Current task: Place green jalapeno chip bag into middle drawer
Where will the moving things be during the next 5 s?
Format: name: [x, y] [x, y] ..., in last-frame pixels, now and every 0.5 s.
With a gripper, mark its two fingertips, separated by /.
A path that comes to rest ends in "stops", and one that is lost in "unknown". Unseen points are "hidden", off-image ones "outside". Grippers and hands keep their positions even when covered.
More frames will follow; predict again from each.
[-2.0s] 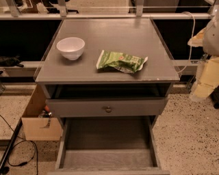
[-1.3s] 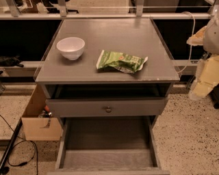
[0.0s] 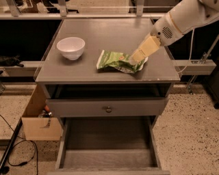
green jalapeno chip bag: [121, 62] [121, 62] [121, 62] [121, 62] [121, 62] [120, 62] [119, 63] [121, 61] [123, 60] [124, 60] [134, 63]
robot gripper: [132, 62]/[145, 39] [134, 64]/[147, 42] [132, 68]/[145, 45] [126, 68]/[139, 47] [122, 69]/[134, 49] [121, 69]/[130, 53] [121, 66]/[127, 57] [123, 64]/[126, 59] [125, 63]/[126, 59] [126, 62]/[128, 59] [137, 65]/[139, 62]

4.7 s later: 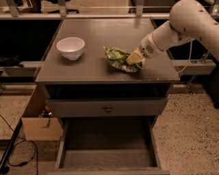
green jalapeno chip bag: [124, 60] [139, 65] [154, 69] [154, 73] [151, 90] [147, 109] [145, 114] [140, 119] [125, 139] [118, 152] [115, 152]
robot gripper: [127, 62]/[128, 59] [142, 66]/[144, 63] [158, 70]/[160, 66] [158, 73]/[160, 69] [156, 91]/[158, 87] [152, 111]/[154, 107] [150, 117]/[152, 113] [145, 122]/[147, 118] [130, 143]/[132, 139] [122, 154]/[124, 151] [119, 154]/[121, 151]

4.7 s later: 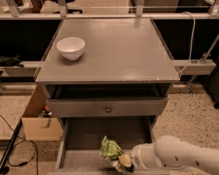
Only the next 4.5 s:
green jalapeno chip bag: [115, 156] [115, 150] [116, 145] [115, 140] [113, 139] [111, 138] [111, 139] [112, 140] [113, 140] [114, 143]
robot gripper: [119, 158]/[121, 155] [119, 152]/[121, 149] [119, 146]/[120, 143] [118, 142]/[119, 139] [115, 141]/[117, 138] [113, 140]/[115, 138] [114, 141]/[116, 139] [115, 142]/[117, 140] [115, 142]/[117, 140] [109, 148]/[116, 136]

